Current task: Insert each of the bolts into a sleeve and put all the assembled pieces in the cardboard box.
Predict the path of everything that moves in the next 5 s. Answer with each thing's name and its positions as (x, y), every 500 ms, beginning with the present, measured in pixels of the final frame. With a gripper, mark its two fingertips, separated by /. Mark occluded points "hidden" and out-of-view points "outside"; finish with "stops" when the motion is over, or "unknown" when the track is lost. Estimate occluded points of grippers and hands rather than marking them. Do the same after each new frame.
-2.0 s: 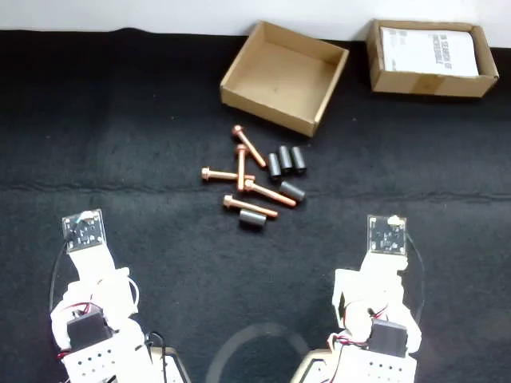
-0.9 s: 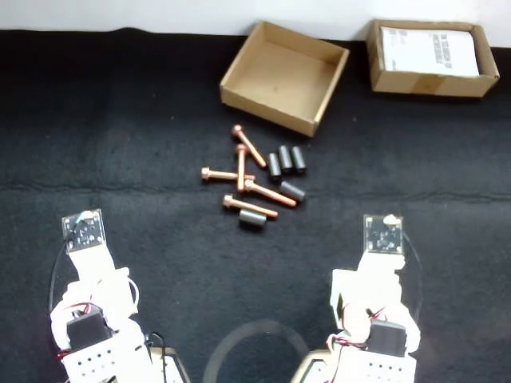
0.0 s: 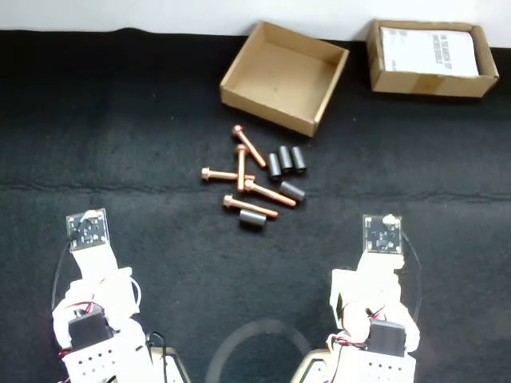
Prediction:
left gripper: (113, 272)/(101, 275) (116, 263)/(103, 266) (122, 223)/(95, 227) (142, 201)/(107, 203) (170, 193)/(140, 199) (186, 204)/(158, 210) (193, 215)/(168, 221) (193, 212)/(168, 218) stops
right gripper: (358, 275)/(370, 277) (354, 274)/(367, 275) (340, 223)/(358, 227) (335, 188)/(351, 190) (336, 206)/(357, 204) (317, 205)/(341, 199) (289, 188)/(312, 178) (283, 191)/(304, 180) (283, 194)/(300, 182) (287, 196)/(299, 184) (291, 192)/(302, 180)

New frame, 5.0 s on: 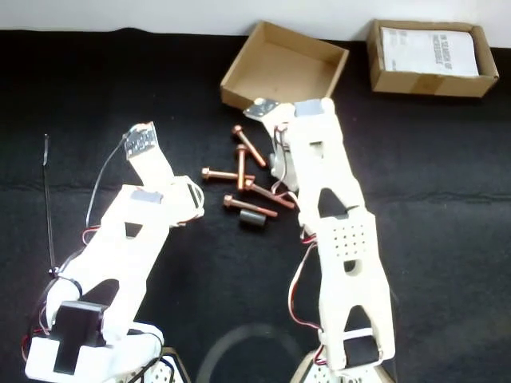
copper bolt: (268, 194) (268, 194) (268, 194) (268, 194) (271, 190) (274, 183) stops
black sleeve: (252, 219) (252, 219) (252, 219) (252, 219) (252, 219) (252, 219) (252, 219) (252, 219) (252, 219) (250, 223) (248, 229)
left gripper: (193, 211)/(168, 217) (193, 211)/(168, 217) (205, 208)/(180, 214) (234, 187)/(209, 192) (262, 177)/(237, 181) (270, 180)/(245, 182) (272, 176)/(248, 177) (273, 177)/(250, 177) (271, 180)/(251, 178) (269, 181)/(250, 182) (268, 182)/(248, 187)
right gripper: (291, 192)/(302, 180) (327, 137)/(340, 129) (377, 190)/(391, 186) (385, 243)/(399, 242) (380, 254)/(394, 253) (378, 254)/(392, 253) (372, 254)/(387, 252) stops

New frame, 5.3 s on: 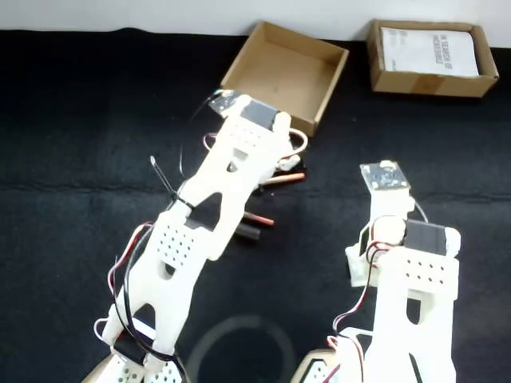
copper bolt: (277, 180) (272, 189) (268, 198) (267, 199) (265, 172) (253, 124) (226, 126) (200, 129) (173, 132) (225, 132) (260, 142)
black sleeve: hidden hidden hidden hidden hidden (335, 170) (306, 170) (278, 170) (250, 170) (263, 198) (268, 208)
left gripper: (267, 182)/(247, 190) (265, 183)/(249, 190) (263, 184)/(251, 190) (267, 181)/(257, 184) (270, 155)/(259, 155) (259, 108)/(247, 108) (234, 116)/(220, 115) (209, 124)/(193, 123) (184, 132)/(166, 130) (236, 128)/(216, 124) (272, 137)/(251, 131)
right gripper: (368, 256)/(382, 254) (368, 253)/(383, 250) (369, 249)/(383, 247) (369, 235)/(383, 233) (356, 205)/(371, 203) (326, 176)/(344, 173) (295, 174)/(316, 172) (264, 173)/(288, 170) (233, 172)/(259, 168) (248, 201)/(272, 196) (254, 210)/(277, 206)

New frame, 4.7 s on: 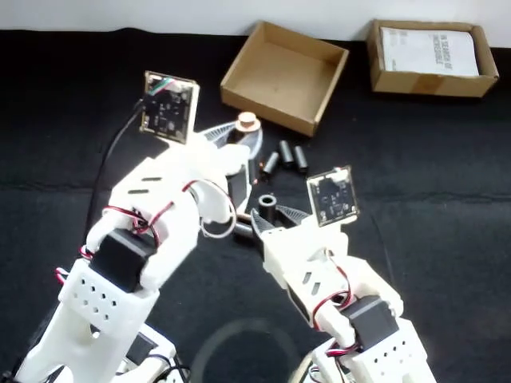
copper bolt: (248, 134) (268, 147) (271, 165) (273, 184) (275, 203) (298, 190) (305, 136) (312, 83) (319, 30) (313, 62) (312, 80)
black sleeve: (267, 208) (269, 208) (271, 208) (273, 208) (275, 208) (297, 194) (305, 139) (312, 85) (319, 32) (314, 50) hidden
left gripper: (260, 128)/(239, 123) (279, 143)/(259, 136) (289, 167)/(259, 158) (298, 191)/(259, 181) (307, 215)/(259, 203) (262, 197)/(193, 187) (236, 206)/(179, 199) (214, 218)/(168, 212) (192, 230)/(158, 225) (196, 227)/(162, 223) (196, 227)/(162, 223)
right gripper: (253, 210)/(276, 206) (255, 211)/(277, 206) (257, 210)/(279, 206) (260, 210)/(282, 205) (263, 210)/(284, 205) (282, 192)/(307, 193) (292, 139)/(314, 139) (300, 88)/(321, 87) (309, 36)/(327, 34) (305, 65)/(322, 64) (303, 82)/(321, 82)

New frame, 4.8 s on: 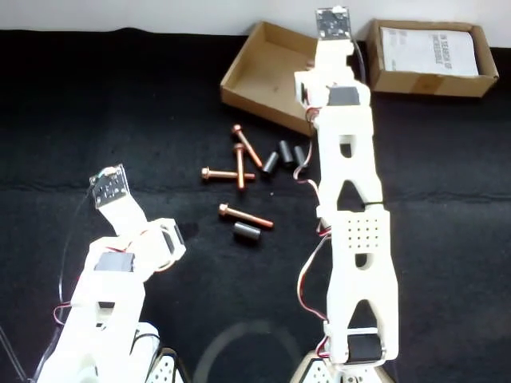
copper bolt: (312, 80) hidden hidden hidden hidden hidden hidden hidden hidden hidden (317, 97)
right gripper: (304, 81)/(321, 81) (300, 83)/(322, 83) (293, 87)/(319, 85) (289, 109)/(317, 105) (294, 142)/(319, 140) (296, 157)/(318, 155) (291, 157)/(311, 154) (293, 157)/(310, 155) (294, 151)/(308, 148) (293, 124)/(308, 120) (323, 92)/(340, 92)

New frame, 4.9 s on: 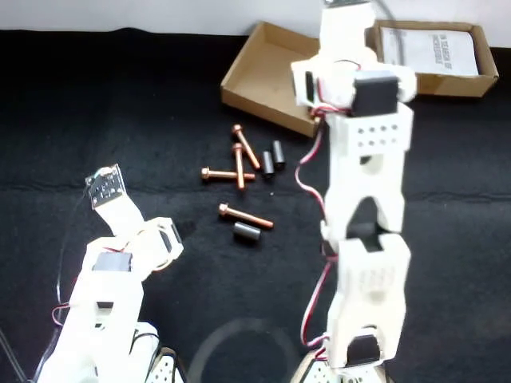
black sleeve: hidden hidden (391, 231) (430, 241) hidden hidden hidden hidden hidden hidden hidden
left gripper: (194, 226)/(160, 223) (197, 228)/(163, 224) (204, 223)/(168, 217) (226, 194)/(187, 187) (246, 173)/(207, 168) (247, 158)/(214, 155) (248, 143)/(220, 142) (247, 133)/(224, 133) (242, 130)/(224, 131) (247, 137)/(231, 138) (248, 139)/(235, 142)
right gripper: (319, 76)/(335, 74) (343, 159)/(364, 161) (375, 228)/(401, 234) (432, 253)/(451, 264) (462, 287)/(476, 300) (462, 292)/(476, 305) (462, 297)/(476, 310) (462, 300)/(476, 313) (462, 299)/(475, 312) (460, 295)/(474, 308) (461, 291)/(474, 305)

